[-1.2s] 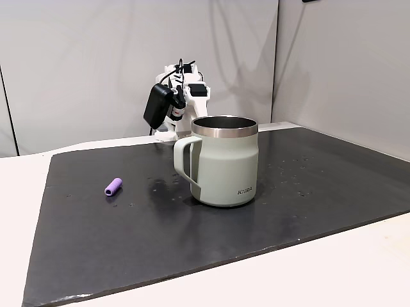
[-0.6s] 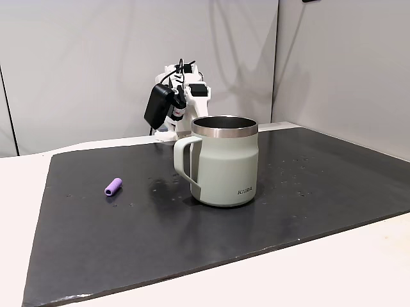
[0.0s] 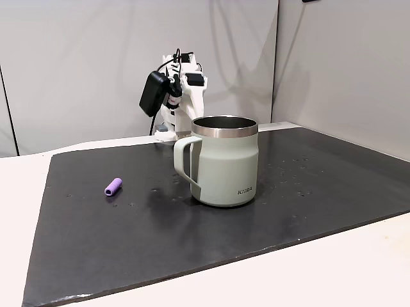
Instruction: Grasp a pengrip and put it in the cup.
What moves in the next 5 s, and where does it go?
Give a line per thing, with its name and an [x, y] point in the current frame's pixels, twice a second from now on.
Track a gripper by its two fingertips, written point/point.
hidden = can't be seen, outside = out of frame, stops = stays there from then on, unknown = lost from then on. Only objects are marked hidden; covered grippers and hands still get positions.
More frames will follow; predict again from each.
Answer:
purple pen grip: [113, 187] [113, 187] [113, 187] [113, 187] [113, 187] [113, 187] [113, 187] [113, 186] [122, 167] [146, 120] [170, 73]
white robot gripper: [195, 127]/[199, 127] [167, 79]/[171, 77] [131, 82]/[144, 76] [112, 109]/[134, 109] [96, 149]/[119, 151] [99, 174]/[124, 178] [105, 186]/[129, 190] [107, 190]/[124, 192] [117, 171]/[126, 171] [140, 123]/[148, 122] [163, 75]/[169, 74]

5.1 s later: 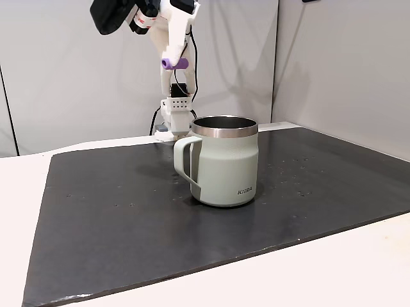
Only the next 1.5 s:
purple pen grip: [175, 64] [198, 76] [216, 86] hidden
white robot gripper: [168, 66]/[174, 65] [191, 80]/[197, 78] [209, 92]/[219, 85] [206, 96]/[231, 71]

